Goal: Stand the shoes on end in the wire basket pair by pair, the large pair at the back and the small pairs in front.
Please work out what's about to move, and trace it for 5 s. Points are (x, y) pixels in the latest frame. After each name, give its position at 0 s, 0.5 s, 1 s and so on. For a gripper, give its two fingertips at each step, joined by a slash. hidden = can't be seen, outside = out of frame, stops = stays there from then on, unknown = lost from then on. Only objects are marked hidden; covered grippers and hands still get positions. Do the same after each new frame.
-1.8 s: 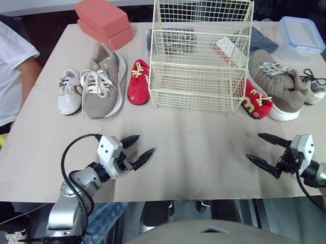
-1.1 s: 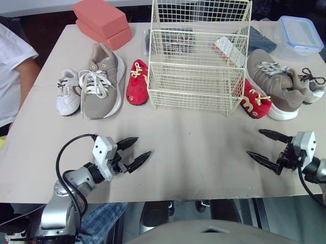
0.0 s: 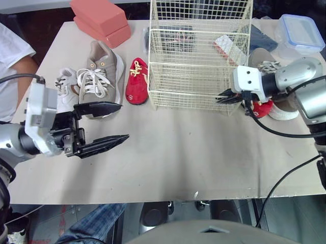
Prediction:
cream wire basket: (199, 55) (188, 55) (188, 55) (188, 55) (193, 55) (194, 54) (192, 55) (191, 56) stops
left gripper: (122, 106)/(129, 136) (118, 104)/(127, 133) (116, 102)/(125, 130) (115, 99)/(124, 128) (115, 99)/(124, 127) (118, 99)/(127, 127) (119, 99)/(127, 126) (118, 99)/(127, 127) (117, 99)/(126, 127) (117, 96)/(126, 124) (133, 77)/(143, 108)
right gripper: (218, 95)/(216, 102) (214, 94)/(213, 100) (213, 91)/(212, 105) (212, 88)/(210, 111) (215, 91)/(211, 106) (215, 95)/(213, 101) (215, 96)/(213, 102) (216, 98)/(214, 104) (215, 97)/(214, 107) (230, 77)/(225, 104) (296, 81)/(275, 97)

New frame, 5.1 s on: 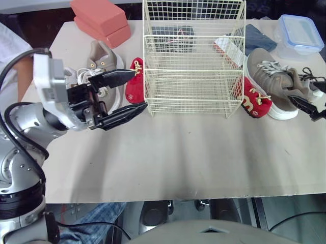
large taupe sneaker: (273, 83) (273, 83) (277, 75) (281, 49) (213, 71) (174, 83) (175, 79) (176, 76) (182, 56) (183, 48) (186, 47)
left gripper: (137, 73)/(148, 104) (151, 64)/(162, 99) (159, 61)/(171, 96) (154, 59)/(164, 94) (105, 52)/(113, 85) (89, 53)/(95, 83) (121, 67)/(125, 91) (153, 81)/(155, 99) (162, 74)/(165, 80) (170, 59)/(173, 66) (167, 62)/(171, 70)
right gripper: (312, 83)/(287, 96) (306, 92)/(285, 95) (297, 83)/(290, 86) (305, 55)/(302, 63) (258, 66)/(256, 76) (226, 71)/(225, 81) (216, 68)/(214, 75) (205, 65)/(204, 69) (250, 28)/(223, 62) (228, 17)/(209, 32) (218, 18)/(214, 21)

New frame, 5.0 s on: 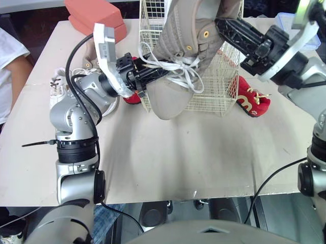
large taupe sneaker: (186, 47) (200, 30) (213, 13) (221, 8) (218, 19) (213, 25) (210, 28) stops
large taupe sneaker: (97, 81) (97, 81) (97, 81) (97, 81) (97, 81) (97, 81) (97, 81) (97, 81) (95, 81) (81, 67) (60, 63)
left gripper: (167, 62)/(171, 70) (159, 49)/(168, 62) (151, 35)/(165, 55) (143, 26)/(161, 49) (133, 22)/(154, 44) (118, 23)/(140, 41) (103, 34)/(121, 47) (88, 61)/(95, 66) (82, 74)/(84, 76) (62, 55)/(64, 58) (34, 3)/(38, 5)
right gripper: (218, 18)/(214, 21) outside outside outside (239, 7)/(236, 16) (249, 3)/(234, 13) (243, 6)/(223, 24) (215, 19)/(198, 55) (201, 24)/(184, 67) (198, 21)/(181, 64) (199, 11)/(180, 49)

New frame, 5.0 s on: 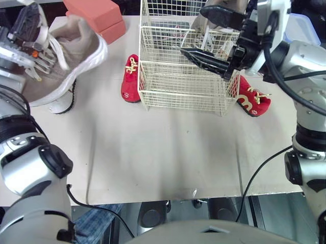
large taupe sneaker: (60, 63) (89, 75) (86, 84) (98, 100) (99, 99) (98, 102) (97, 102) (83, 79) (84, 35) (135, 14) (166, 6)
left gripper: (34, 3)/(38, 5) (55, 27)/(59, 29) (54, 28)/(58, 30) (87, 77)/(97, 79) (53, 72)/(65, 77) (81, 86)/(85, 93) (88, 92)/(89, 98) (62, 68)/(64, 74) (30, 33)/(33, 39) outside outside
right gripper: (199, 11)/(180, 49) (203, 8)/(183, 46) (201, 7)/(181, 44) (199, 8)/(179, 45) (201, 13)/(180, 49) (196, 44)/(184, 83) (193, 56)/(185, 96) (194, 51)/(185, 89) (205, 35)/(190, 71) (229, 15)/(205, 47) (244, 3)/(215, 31)

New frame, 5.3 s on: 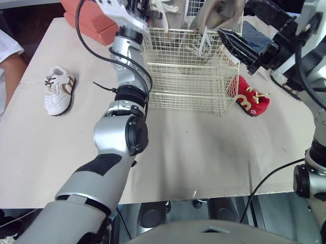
large taupe sneaker: (210, 28) (210, 28) (210, 28) (212, 28) (213, 29) (213, 29) (213, 29) (213, 29) (213, 29) (215, 29) (218, 29)
large taupe sneaker: (167, 13) (167, 21) (172, 26) (174, 27) (175, 27) (173, 27) (165, 27) (164, 27) (162, 27) (164, 27) (166, 27)
left gripper: (144, 0)/(152, 0) (145, 0)/(153, 0) (137, 1)/(164, 4) (133, 1)/(164, 4) (135, 0)/(166, 2) (151, 0)/(174, 0) (144, 3)/(155, 3) (139, 16)/(157, 18) (134, 30)/(158, 32) (147, 50)/(164, 63) (163, 71)/(170, 97)
right gripper: (246, 2)/(218, 30) (247, 0)/(221, 28) (249, 0)/(221, 23) (251, 0)/(222, 22) (251, 0)/(223, 22) (250, 0)/(222, 23) (250, 0)/(222, 24) (252, 1)/(223, 27) (254, 2)/(224, 29) (265, 44)/(239, 64) (278, 95)/(257, 108)

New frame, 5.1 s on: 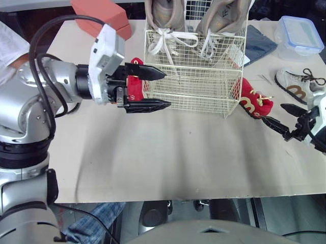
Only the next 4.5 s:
small red shoe: (253, 99) (266, 76) (280, 54) (263, 57) (201, 97) (186, 94) (186, 79) (197, 57) (208, 35) (229, 18)
left gripper: (167, 75)/(171, 104) (169, 80)/(172, 109) (172, 84)/(172, 115) (170, 85)/(168, 116) (163, 82)/(158, 113) (167, 79)/(167, 101) (172, 75)/(177, 89) (173, 67)/(179, 84) (173, 58)/(181, 78) (170, 53)/(179, 78)
right gripper: (280, 105)/(261, 117) (289, 89)/(276, 98) (298, 73)/(291, 79) (282, 71)/(279, 76) (228, 90)/(229, 97) (218, 70)/(215, 97) (219, 43)/(213, 88) (226, 28)/(220, 58) (232, 14)/(227, 28) (252, 0)/(247, 6)

